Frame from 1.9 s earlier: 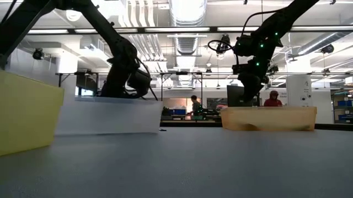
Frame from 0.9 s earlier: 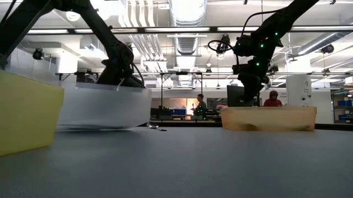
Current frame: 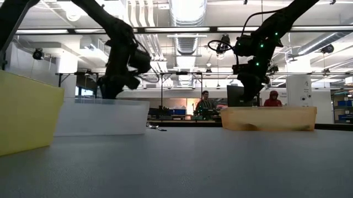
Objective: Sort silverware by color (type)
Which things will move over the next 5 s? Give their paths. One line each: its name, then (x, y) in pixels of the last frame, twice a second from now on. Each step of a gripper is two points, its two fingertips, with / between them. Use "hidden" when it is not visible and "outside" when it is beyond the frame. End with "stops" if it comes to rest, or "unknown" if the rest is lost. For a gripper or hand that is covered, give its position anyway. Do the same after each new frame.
clear plastic bin: (97, 117) (97, 117) (97, 117) (97, 117) (97, 117) (97, 117) (97, 117) (97, 117) (95, 117) (90, 117) (85, 117)
silver spoon: hidden (119, 73) (105, 42) hidden hidden hidden hidden hidden hidden hidden hidden
robot's left gripper: (105, 110)/(105, 110) (133, 65)/(133, 65) (102, 26)/(102, 26) outside outside (8, 21)/(1, 17) (80, 39)/(82, 41) (118, 83)/(123, 84) (109, 110)/(114, 110) (24, 112)/(27, 115) outside
robot's right gripper: (247, 104)/(250, 103) (242, 102)/(245, 103) (235, 100)/(241, 102) (230, 100)/(235, 102) (229, 99)/(234, 101) (192, 77)/(196, 82) (192, 65)/(196, 70) (208, 68)/(212, 71) (218, 73)/(221, 75) stops

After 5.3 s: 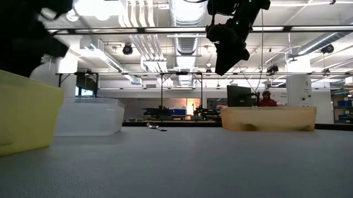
silver spoon: (156, 128) (156, 128) (156, 128) (156, 128) (158, 128) (165, 116) (169, 95) (174, 121) (172, 129) stops
robot's left gripper: (5, 96)/(11, 98) (122, 65)/(127, 63) (151, 97)/(156, 96) (154, 124)/(161, 124) (153, 132)/(157, 132) (156, 125)/(156, 125) (163, 102)/(163, 102) (159, 50)/(160, 50) (156, 47)/(156, 47) (159, 114)/(160, 115) (171, 130)/(174, 133)
robot's right gripper: (218, 73)/(221, 75) (215, 72)/(218, 74) (216, 73)/(219, 75) (218, 74)/(221, 75) (221, 75)/(223, 75) (231, 77)/(233, 76) (235, 64)/(238, 64) (245, 56)/(247, 56) (255, 53)/(259, 53) (257, 59)/(260, 59) (261, 64)/(264, 64)

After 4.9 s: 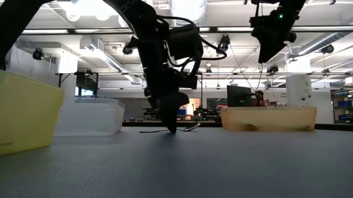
silver spoon: (172, 129) (172, 129) (172, 129) (170, 129) (169, 129) (175, 108) (151, 55) hidden hidden hidden hidden
robot's left gripper: (170, 132)/(173, 135) (171, 125)/(174, 128) (173, 126)/(176, 128) (170, 129)/(173, 130) (168, 140)/(169, 140) (177, 116)/(177, 116) (159, 59)/(159, 59) outside outside outside outside
robot's right gripper: (261, 64)/(264, 64) (261, 64)/(265, 64) (261, 64)/(265, 64) (261, 64)/(265, 64) (261, 64)/(264, 64) (261, 64)/(264, 63) (265, 66)/(269, 67) (272, 86)/(275, 88) (273, 89)/(276, 91) (273, 89)/(276, 91) (277, 89)/(280, 91)

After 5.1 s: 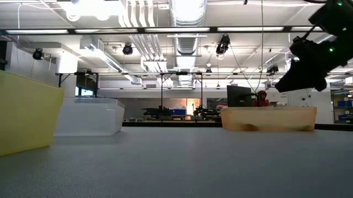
robot's left gripper: outside outside outside (101, 41)/(101, 35) (91, 86)/(92, 82) (93, 60)/(93, 56) (93, 60)/(94, 57) (94, 63)/(94, 58) stops
robot's right gripper: (279, 91)/(282, 94) (272, 76)/(274, 80) (270, 65)/(272, 70) stops

